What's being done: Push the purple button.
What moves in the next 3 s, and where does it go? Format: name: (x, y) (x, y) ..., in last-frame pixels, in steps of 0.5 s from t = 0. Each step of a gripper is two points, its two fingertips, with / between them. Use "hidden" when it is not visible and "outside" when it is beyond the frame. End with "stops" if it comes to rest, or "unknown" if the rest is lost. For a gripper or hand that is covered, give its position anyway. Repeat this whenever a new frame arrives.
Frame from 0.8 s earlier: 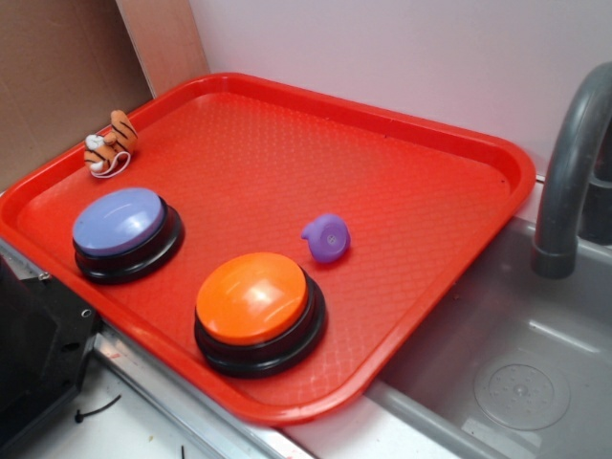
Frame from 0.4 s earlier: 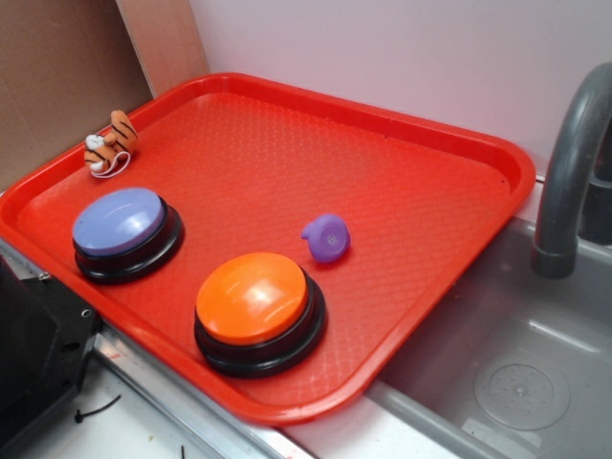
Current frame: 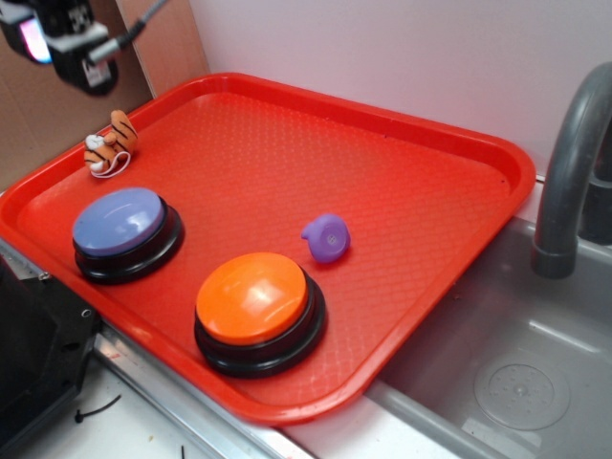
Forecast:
robot's right gripper: (61, 69)/(107, 92) (90, 164)/(125, 192) (97, 179)/(131, 207) (87, 160)/(123, 189) (120, 189)/(152, 218) (124, 190)/(156, 221) (83, 134)/(120, 161)

